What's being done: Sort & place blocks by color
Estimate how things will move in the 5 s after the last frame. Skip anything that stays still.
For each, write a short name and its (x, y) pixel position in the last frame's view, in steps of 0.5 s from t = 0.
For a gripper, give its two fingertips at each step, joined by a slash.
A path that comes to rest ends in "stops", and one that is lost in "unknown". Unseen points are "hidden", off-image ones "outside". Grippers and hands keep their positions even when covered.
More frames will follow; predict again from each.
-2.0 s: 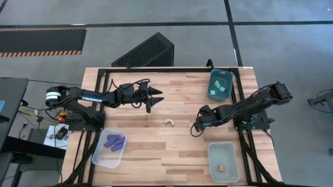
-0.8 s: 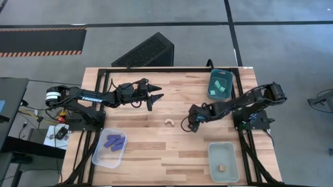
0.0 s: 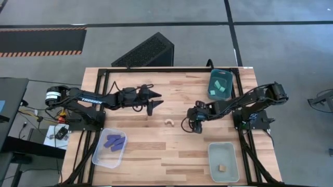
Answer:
rectangular wooden block: hidden hidden hidden hidden (173, 102) (171, 96) (170, 96) (171, 97) stops
robot's left gripper: (162, 95)/(164, 101) (158, 98)/(161, 102) (158, 98)/(161, 101) (158, 99)/(162, 102) (162, 95)/(164, 95) (165, 93)/(168, 94) (169, 94)/(172, 97) (173, 98)/(175, 99) stops
robot's right gripper: (189, 123)/(191, 115) (189, 123)/(191, 116) (188, 125)/(191, 119) (179, 116)/(181, 113) (173, 105)/(174, 101) (170, 99)/(171, 94) (169, 98)/(170, 94) (170, 101)/(171, 96) (170, 101)/(171, 96) (172, 108)/(175, 99) (179, 109)/(183, 101)

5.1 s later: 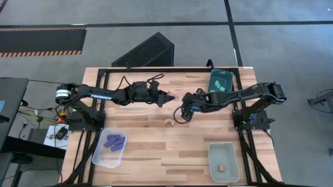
rectangular wooden block: (173, 97) (178, 102) (201, 126) (221, 149) (221, 153) stops
robot's left gripper: (173, 96)/(174, 97) (174, 97)/(175, 99) (196, 119)/(196, 122) (221, 148)/(220, 152) (219, 151)/(218, 157) (214, 133)/(214, 141) (184, 118)/(184, 123) (159, 104)/(161, 109) (152, 112)/(154, 116) (151, 107)/(153, 110) (151, 105)/(153, 109)
robot's right gripper: (182, 109)/(187, 101) (195, 114)/(200, 107) (200, 102)/(207, 96) (209, 96)/(217, 92) (207, 95)/(215, 91) (213, 98)/(220, 94) (209, 100)/(215, 96) (183, 114)/(187, 106) (174, 117)/(177, 110) (173, 120)/(175, 114) (173, 113)/(173, 112)

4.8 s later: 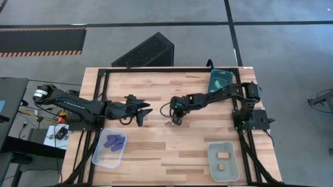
robot's left gripper: (151, 105)/(153, 109) (150, 105)/(152, 109) (151, 99)/(153, 103) (152, 97)/(154, 101) (153, 96)/(155, 100) (154, 93)/(156, 97) (153, 89)/(155, 94) (148, 82)/(151, 85) (150, 86)/(153, 89) (144, 80)/(147, 83) (147, 85)/(147, 91)
robot's right gripper: (174, 115)/(174, 114) (168, 105)/(168, 105) (168, 109)/(168, 108) (167, 120)/(171, 114) (168, 116)/(168, 116) (167, 106)/(167, 106) (169, 105)/(169, 104) (169, 120)/(172, 114) (171, 119)/(172, 118) (165, 110)/(165, 110) (168, 100)/(168, 98)

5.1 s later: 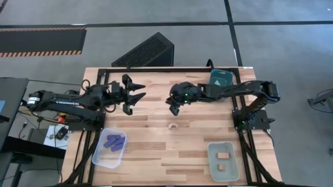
wooden arch block: (173, 125) (173, 125) hidden hidden hidden (159, 98) (159, 97) (159, 96) (162, 103) (166, 114) (167, 118)
robot's left gripper: (146, 86)/(146, 92) (141, 85)/(141, 90) (143, 86)/(145, 94) (144, 88)/(146, 96) (140, 85)/(144, 92) (148, 97)/(151, 101) (154, 91)/(154, 100) (152, 88)/(153, 99) (157, 97)/(153, 109) (167, 105)/(161, 116) (168, 113)/(162, 120)
robot's right gripper: (165, 103)/(166, 100) (160, 106)/(164, 98) (166, 121)/(168, 113) (170, 131)/(171, 122) (171, 125)/(172, 124) (158, 104)/(159, 103) (156, 95)/(157, 94) (156, 92)/(156, 91) (159, 101)/(158, 100) (163, 114)/(162, 112) (163, 120)/(162, 119)

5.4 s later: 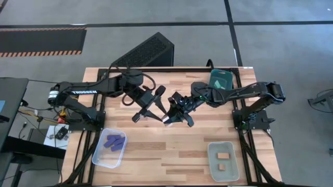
wooden arch block: (168, 121) (167, 121) (168, 122) (170, 121) (174, 120) (179, 118) (192, 123) (207, 130) (217, 141) (219, 145) (221, 148)
robot's left gripper: (167, 115)/(163, 120) (168, 117)/(161, 125) (167, 120)/(164, 123) (168, 117)/(165, 121) (167, 116)/(163, 120) (174, 115)/(172, 119) (197, 123)/(195, 128) (205, 128)/(204, 132) (216, 137)/(215, 141) (216, 135)/(215, 139) (220, 144)/(219, 149)
robot's right gripper: (164, 122)/(162, 120) (164, 122)/(163, 120) (164, 122)/(163, 121) (165, 122)/(163, 119) (169, 122)/(166, 117) (188, 116)/(187, 109) (202, 101)/(203, 94) (205, 102)/(206, 95) (206, 103)/(208, 96) (205, 102)/(207, 95) (203, 98)/(205, 91)

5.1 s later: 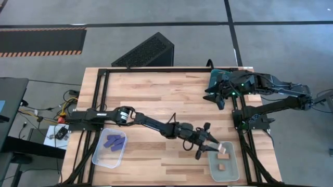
wooden arch block: (222, 149) (221, 148) (220, 146) (218, 151) (215, 154) stops
robot's left gripper: (220, 145)/(219, 150) (219, 144)/(218, 149) (219, 143)/(219, 148) (218, 147)/(217, 152) (216, 148)/(214, 156) (213, 131)/(212, 139) (202, 125)/(201, 128) (189, 123)/(189, 123) (172, 114)/(172, 114) (147, 102)/(147, 102) (130, 86)/(130, 86)
robot's right gripper: (203, 98)/(205, 91) (203, 99)/(205, 92) (202, 98)/(204, 92) (200, 100)/(202, 93) (200, 98)/(202, 92) (202, 91)/(205, 84) (206, 85)/(210, 79) (200, 90)/(204, 83) (203, 86)/(208, 80) (190, 87)/(194, 82) (177, 86)/(176, 86)

